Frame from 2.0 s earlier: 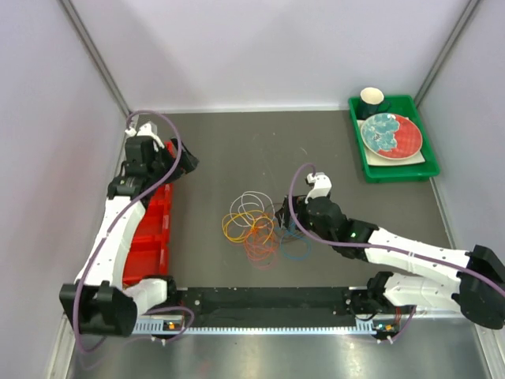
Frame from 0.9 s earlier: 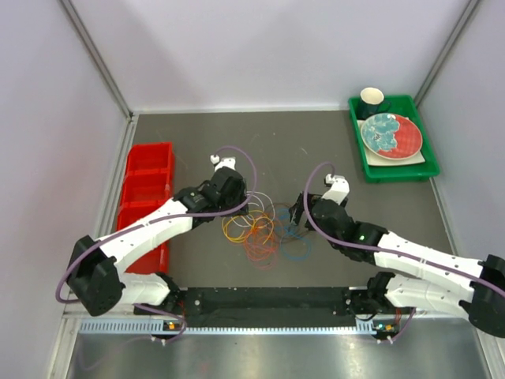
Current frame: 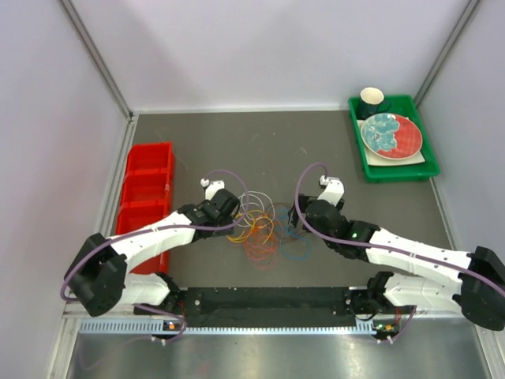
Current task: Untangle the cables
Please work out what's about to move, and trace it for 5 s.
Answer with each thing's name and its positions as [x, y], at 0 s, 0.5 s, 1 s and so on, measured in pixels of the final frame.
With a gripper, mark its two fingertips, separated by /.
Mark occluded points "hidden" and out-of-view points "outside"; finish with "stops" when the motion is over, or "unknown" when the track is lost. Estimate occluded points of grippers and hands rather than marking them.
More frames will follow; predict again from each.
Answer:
yellow cable: [246, 226] [248, 226] [251, 213] [242, 184] [234, 235] [234, 238] [235, 238] [237, 238] [239, 225] [226, 204] [182, 177]
robot's left gripper: [221, 229]/[229, 228] [225, 230]/[227, 230] [233, 201]/[233, 201] [218, 147]/[218, 147] [192, 215]/[221, 212] [203, 236]/[226, 232] [208, 240]/[224, 237] [214, 234]/[221, 232] [220, 223]/[220, 223] [207, 177]/[207, 177] [156, 152]/[156, 152]

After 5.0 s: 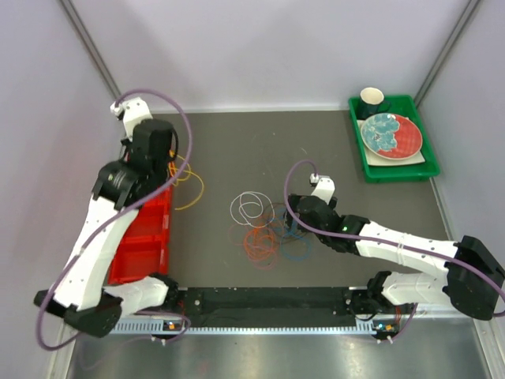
yellow cable: [181, 176] [152, 163] [149, 158] [146, 154] [150, 158] [147, 159] stops
robot's left gripper: [152, 150]/[152, 150] [124, 145]/[124, 145] [116, 136]/[116, 136] [114, 137]/[114, 137] [139, 152]/[139, 152] [139, 161]/[157, 148] [167, 149]/[194, 139] [207, 208]/[227, 207] [234, 238]/[248, 238] [236, 237]/[246, 237] [227, 234]/[237, 234]

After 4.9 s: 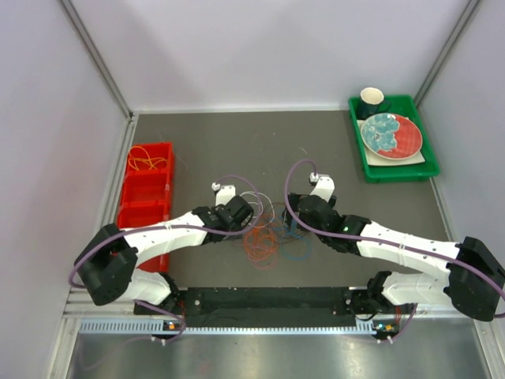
orange cable: [260, 240] [261, 240] [262, 242] [263, 242] [263, 242] [260, 241] [255, 237] [252, 235] stops
robot's left gripper: [226, 233]/[236, 232] [229, 239]/[240, 238] [232, 240]/[242, 240] [233, 245]/[245, 245] [237, 245]/[245, 244] [234, 242]/[234, 242] [245, 195]/[245, 195] [238, 154]/[254, 155] [247, 215]/[267, 218] [254, 231]/[273, 232] [260, 234]/[263, 234]
robot's right gripper: [284, 214]/[311, 215] [284, 214]/[311, 215] [283, 214]/[310, 215] [284, 215]/[311, 216] [284, 216]/[311, 216] [284, 216]/[311, 216] [284, 216]/[311, 217] [288, 212]/[315, 214] [309, 208]/[334, 216] stops

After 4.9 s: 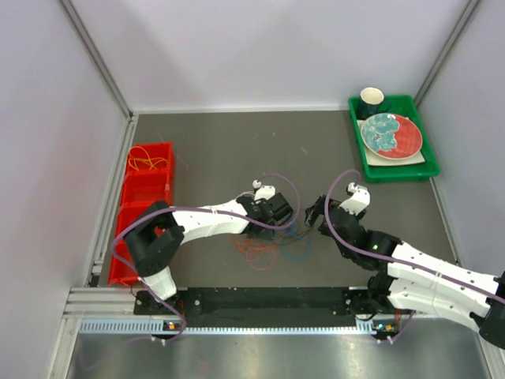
orange cable: [252, 234] [256, 228] [263, 198] [255, 214] [253, 222] [255, 223] [256, 224] [255, 224] [254, 222] [252, 213] [242, 169]
robot's left gripper: [258, 235]/[267, 236] [263, 225]/[263, 225] [272, 149]/[272, 149] [228, 167]/[244, 169] [219, 207]/[247, 210] [228, 212]/[252, 215] [224, 221]/[243, 223] [229, 219]/[241, 219] [238, 217]/[238, 217] [235, 207]/[235, 207] [229, 161]/[229, 161]

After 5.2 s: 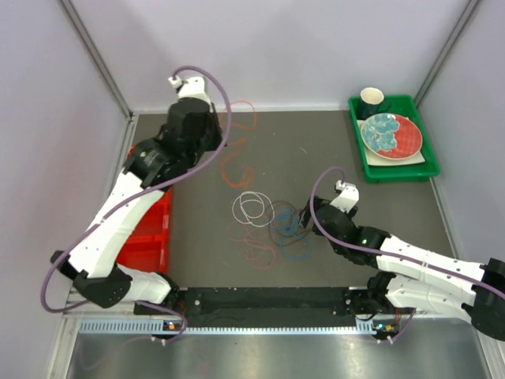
orange cable: [237, 149] [208, 177] [182, 176] [155, 167] [145, 179] [147, 186] [148, 189] [150, 191] stops
robot's left gripper: [219, 130]/[219, 130] [193, 166]/[193, 166] [157, 152]/[157, 152] [117, 132]/[117, 132] [107, 156]/[107, 156] [111, 160]/[111, 160] [122, 169]/[122, 169] [135, 190]/[135, 190] [143, 189]/[143, 189] [143, 176]/[143, 176] [139, 186]/[139, 186]

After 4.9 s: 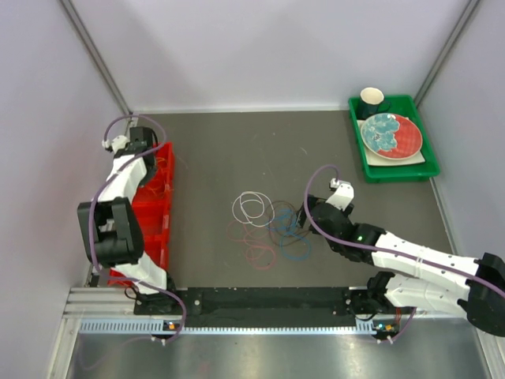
robot's left gripper: [142, 183]/[142, 183] [142, 197]/[142, 197] [137, 200]/[154, 185] [137, 175]/[158, 156] [195, 187]/[218, 179] [225, 219]/[247, 217] [228, 216]/[249, 215] [232, 196]/[250, 197] [228, 193]/[242, 194] [228, 185]/[246, 186] [231, 192]/[253, 194]

